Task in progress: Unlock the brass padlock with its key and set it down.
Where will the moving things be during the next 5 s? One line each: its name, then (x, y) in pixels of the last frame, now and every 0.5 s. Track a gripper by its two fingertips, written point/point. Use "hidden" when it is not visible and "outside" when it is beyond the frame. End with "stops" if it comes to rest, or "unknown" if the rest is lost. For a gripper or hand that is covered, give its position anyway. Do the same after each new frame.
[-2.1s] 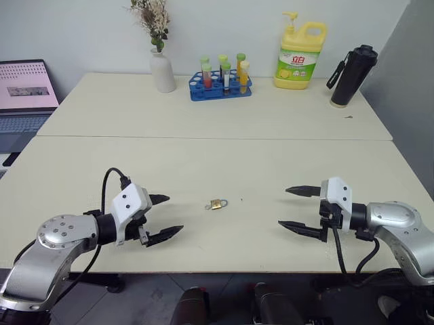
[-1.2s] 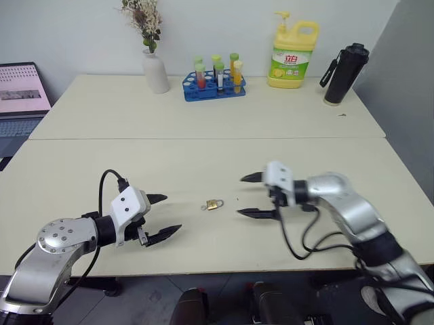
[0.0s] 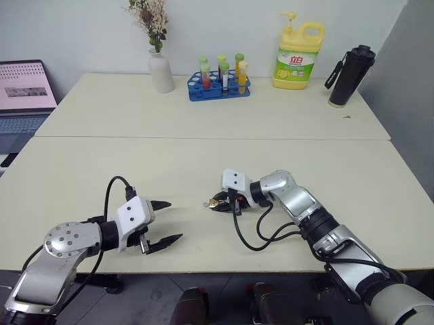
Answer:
brass padlock: (216, 203) (237, 201) (261, 194) (268, 167) (266, 162) (266, 162) (265, 162) (264, 165) stops
small silver key: (207, 204) (227, 202) (250, 193) (256, 167) (253, 162) (255, 163) (254, 163) (252, 165) (250, 165) stops
left gripper: (172, 204)/(183, 234) (181, 200)/(193, 228) (219, 179)/(229, 207) (246, 153)/(257, 180) (251, 152)/(260, 171) (257, 161)/(257, 164) (256, 162)/(256, 165) (254, 164)/(254, 167) (252, 163)/(253, 168) (253, 157)/(256, 172) (255, 153)/(261, 174)
right gripper: (212, 198)/(211, 209) (231, 196)/(231, 206) (255, 188)/(255, 198) (264, 161)/(263, 173) (262, 156)/(261, 168) (262, 155)/(261, 168) (261, 156)/(260, 169) (259, 158)/(258, 171) stops

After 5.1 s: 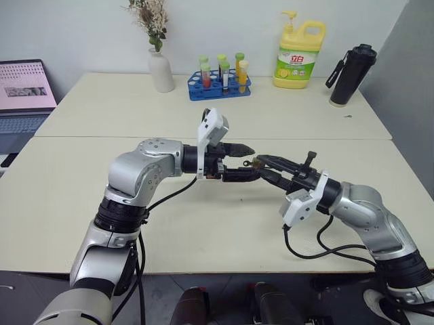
brass padlock: (261, 163) (261, 162) (262, 162) (265, 165) (265, 170) (264, 175) (258, 184) (254, 199) (253, 209) (249, 210) (245, 210)
small silver key: (248, 163) hidden hidden hidden hidden hidden hidden hidden hidden hidden (235, 213)
left gripper: (256, 152)/(262, 174) (263, 160)/(265, 164) (262, 161)/(263, 164) (264, 163)/(266, 167) (266, 168)/(268, 173) (265, 171)/(267, 176) (259, 179)/(261, 183) (256, 194)/(257, 198) (256, 205)/(256, 208) (253, 196)/(259, 206) (243, 167)/(258, 187)
right gripper: (257, 156)/(256, 170) (260, 154)/(257, 171) (271, 151)/(263, 174) (269, 171)/(268, 176) (269, 167)/(269, 170) (269, 172)/(268, 176) (274, 186)/(273, 193) (280, 197)/(275, 221) (280, 201)/(272, 238) stops

